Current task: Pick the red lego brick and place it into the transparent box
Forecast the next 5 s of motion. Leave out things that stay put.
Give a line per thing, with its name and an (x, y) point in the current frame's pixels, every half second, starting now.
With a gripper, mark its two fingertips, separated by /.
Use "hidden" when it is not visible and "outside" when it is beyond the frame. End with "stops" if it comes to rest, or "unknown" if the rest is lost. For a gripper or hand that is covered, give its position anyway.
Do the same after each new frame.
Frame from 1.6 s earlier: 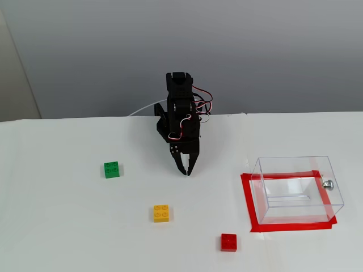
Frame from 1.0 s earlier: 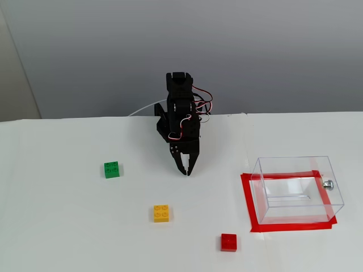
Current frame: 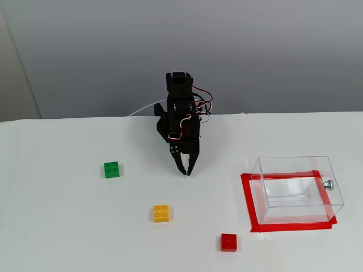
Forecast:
gripper: (186, 178)/(186, 178) (186, 178)/(186, 178) (186, 178)/(186, 178) (187, 181)/(187, 181) (189, 184)/(189, 184) (198, 193)/(198, 193) (215, 204)/(215, 204) (230, 216)/(230, 216) (235, 224)/(233, 225) (234, 228)/(216, 232) (236, 232)/(212, 239)

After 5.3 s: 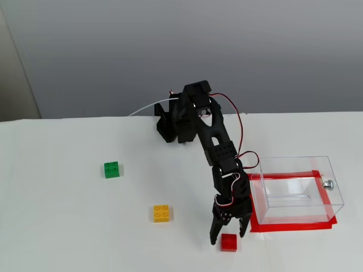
red lego brick: (229, 243) (229, 243) (229, 243) (229, 243) (229, 243) (229, 243) (229, 243) (231, 242) (234, 242) (237, 240) (243, 230)
gripper: (241, 237)/(216, 244) (245, 237)/(222, 245) (244, 236)/(220, 244) (239, 238)/(215, 245) (239, 237)/(215, 244) (241, 239)/(217, 247) (241, 243)/(217, 250) (242, 243)/(218, 251) (241, 243)/(228, 248) (241, 243)/(230, 247) (249, 232)/(237, 236)

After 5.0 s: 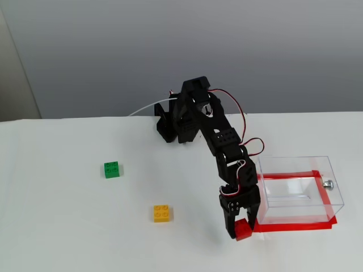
red lego brick: (243, 230) (246, 201) (276, 183) (297, 173) (309, 173) (307, 177) (294, 195) (299, 206) stops
gripper: (249, 232)/(237, 236) (254, 205)/(241, 210) (284, 184)/(275, 192) (302, 168)/(297, 177) (312, 170)/(309, 178) (310, 169)/(307, 178) (307, 169)/(301, 187) (306, 170)/(301, 183) (297, 161)/(297, 161) (267, 154)/(267, 154) (223, 156)/(223, 156)

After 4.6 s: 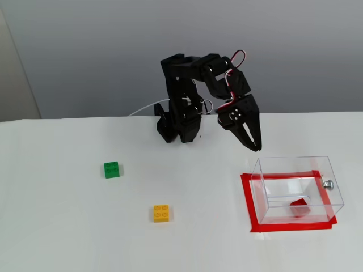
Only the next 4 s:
gripper: (258, 154)/(258, 154) (218, 156)/(218, 156) (197, 163)/(197, 163) (186, 178)/(186, 178) (182, 188)/(182, 188) (184, 181)/(184, 181) (185, 177)/(185, 177) stops

